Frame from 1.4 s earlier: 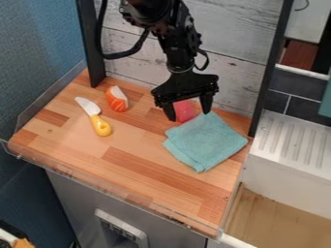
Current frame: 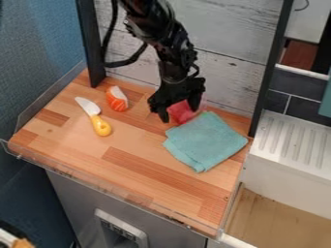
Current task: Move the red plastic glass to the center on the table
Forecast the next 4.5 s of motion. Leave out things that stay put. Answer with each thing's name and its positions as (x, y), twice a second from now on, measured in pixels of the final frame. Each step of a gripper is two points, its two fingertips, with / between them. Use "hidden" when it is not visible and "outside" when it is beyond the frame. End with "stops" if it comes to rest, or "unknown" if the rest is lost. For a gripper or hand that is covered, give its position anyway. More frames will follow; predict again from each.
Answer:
red plastic glass: (184, 110) (179, 111) (176, 110) (177, 100) (179, 101) (172, 114) (150, 129) (143, 138) (144, 144) (145, 147)
black robot gripper: (165, 122)/(195, 110) (169, 123)/(190, 115) (167, 120)/(188, 112) (170, 113)/(192, 103) (175, 115)/(197, 101) (171, 126)/(190, 110) (154, 138)/(170, 122) (146, 146)/(161, 129) (143, 148)/(159, 128) (140, 147)/(158, 126)

